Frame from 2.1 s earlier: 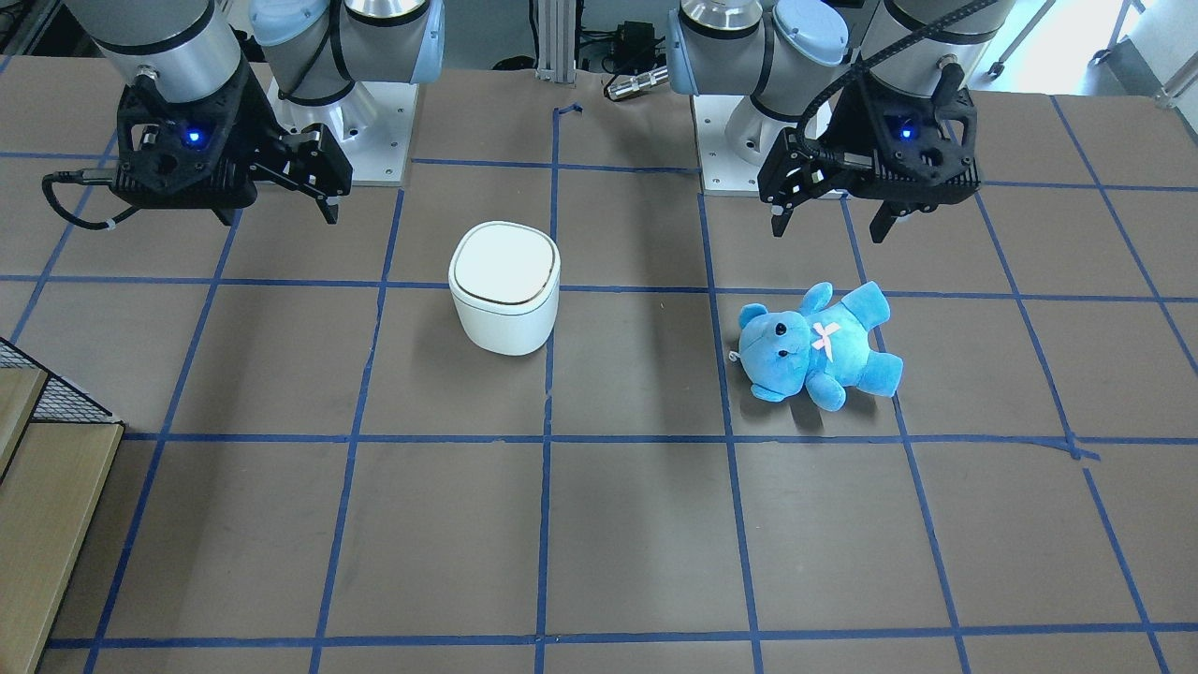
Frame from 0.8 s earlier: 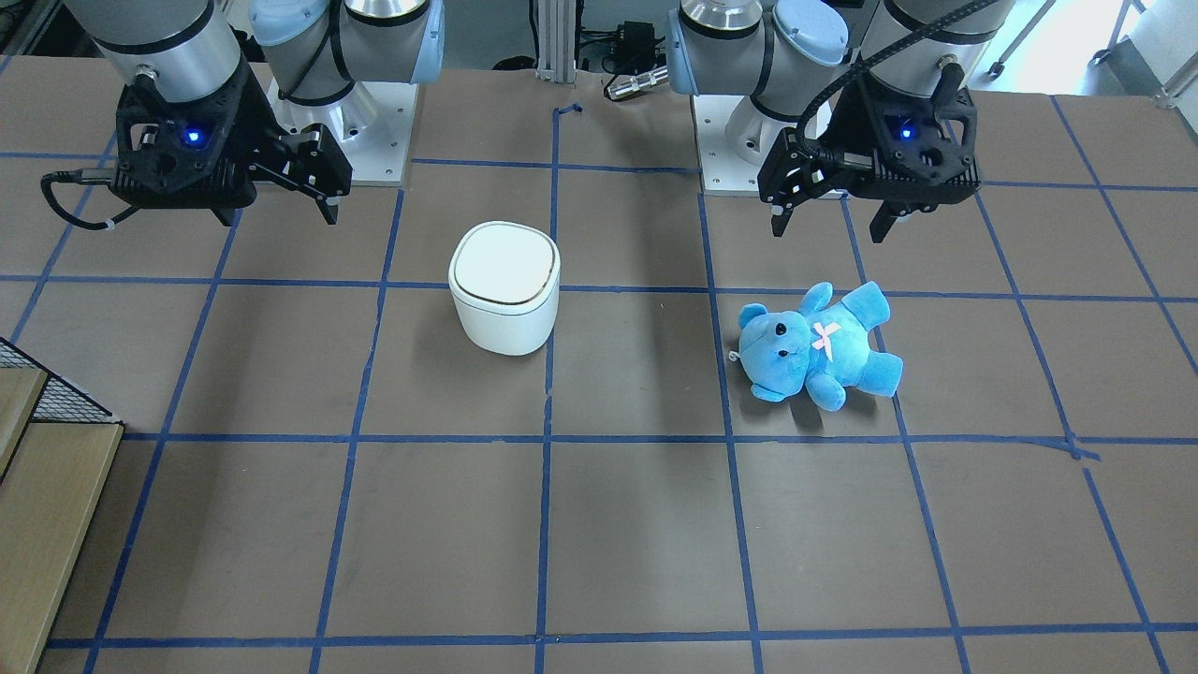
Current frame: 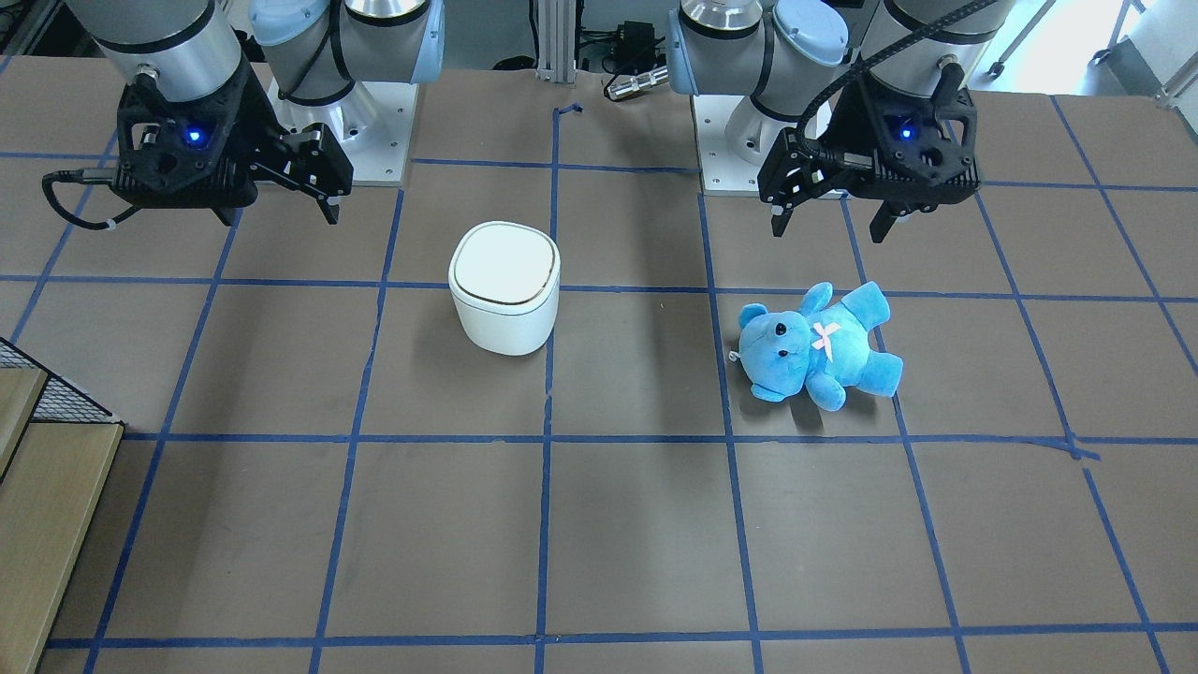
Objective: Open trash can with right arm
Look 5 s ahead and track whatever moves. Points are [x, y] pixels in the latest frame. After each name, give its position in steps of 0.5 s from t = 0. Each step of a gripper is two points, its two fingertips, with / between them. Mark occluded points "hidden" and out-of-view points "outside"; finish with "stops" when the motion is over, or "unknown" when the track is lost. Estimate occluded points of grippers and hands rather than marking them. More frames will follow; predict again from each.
robot's right gripper: [330, 216]/[235, 216] [352, 215]/[260, 208] [462, 215]/[391, 204] [497, 220]/[492, 220] [503, 255]/[503, 255] [483, 264]/[483, 264] [477, 260]/[477, 260] [477, 256]/[477, 256] [473, 228]/[473, 228] [431, 210]/[431, 210] [337, 215]/[336, 215]

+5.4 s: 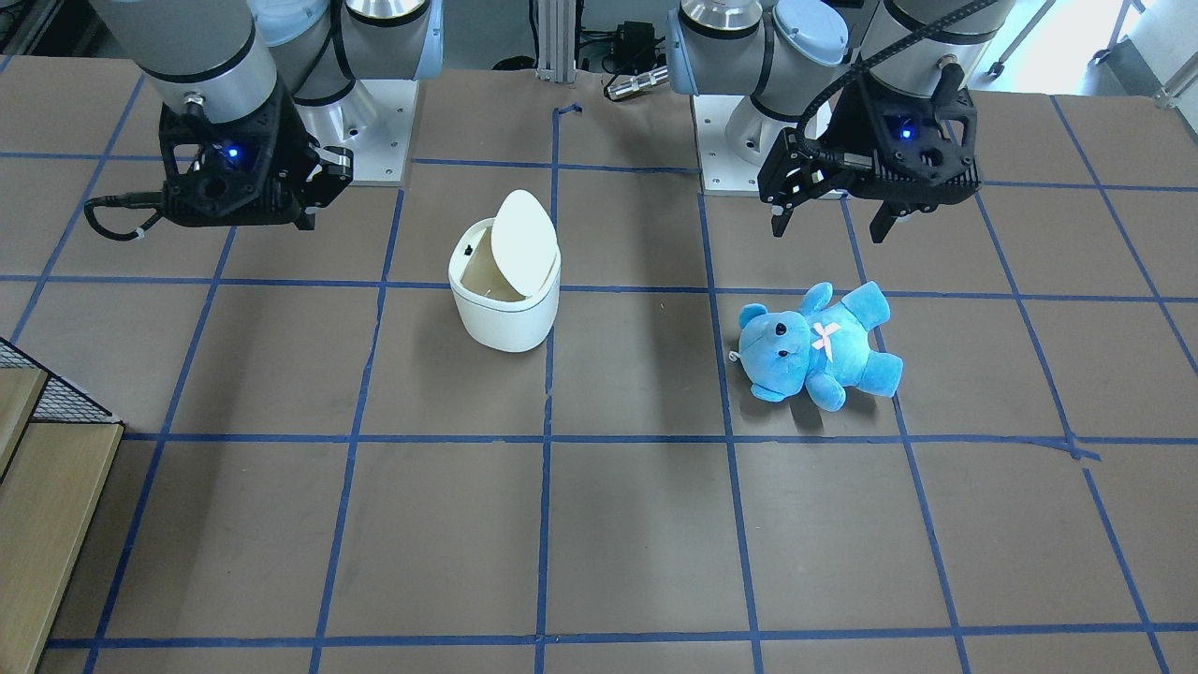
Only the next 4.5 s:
robot's right gripper: [296, 222]/[296, 222] [284, 224]/[282, 224] [322, 219]/[245, 222] [326, 215]/[230, 219] [302, 225]/[202, 227] [279, 229]/[177, 229] [279, 229]/[177, 229] [283, 227]/[181, 226] [291, 227]/[191, 221] [308, 231]/[207, 227]

